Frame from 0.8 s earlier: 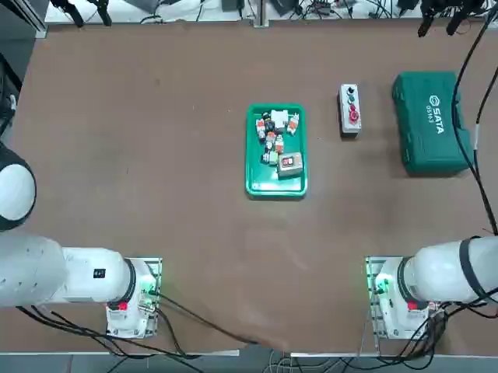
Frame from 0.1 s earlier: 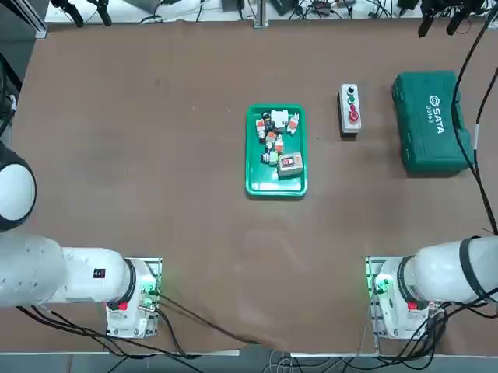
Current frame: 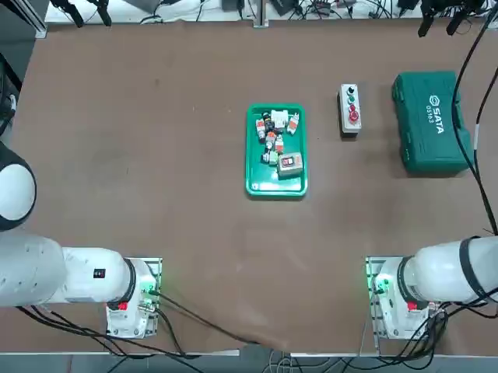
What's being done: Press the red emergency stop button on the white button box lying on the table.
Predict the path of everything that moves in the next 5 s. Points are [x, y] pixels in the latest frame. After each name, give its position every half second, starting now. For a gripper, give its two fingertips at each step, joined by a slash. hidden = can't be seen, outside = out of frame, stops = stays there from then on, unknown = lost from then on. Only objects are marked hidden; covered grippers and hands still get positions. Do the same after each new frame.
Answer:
right gripper: [420, 36]/[449, 34] [422, 36]/[451, 34] [422, 41]/[446, 39] [424, 47]/[438, 46] [425, 56]/[430, 55] [403, 69]/[408, 69] [370, 91]/[374, 91] [364, 99]/[368, 99] [358, 108]/[361, 108] [353, 115]/[356, 115] [352, 116]/[356, 116]

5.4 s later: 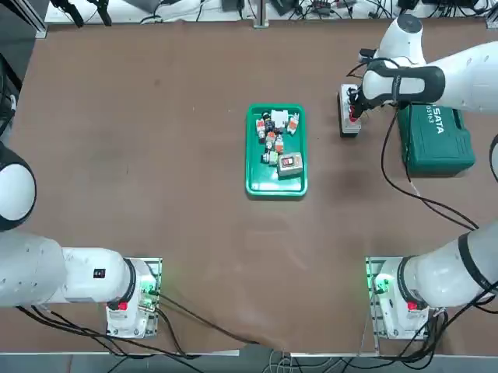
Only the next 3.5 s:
right gripper: [352, 117]/[356, 117] [352, 117]/[356, 117] [352, 117]/[356, 117] [352, 113]/[356, 113] [371, 82]/[375, 82] [397, 47]/[409, 49] [421, 28]/[447, 28] [423, 31]/[451, 30]

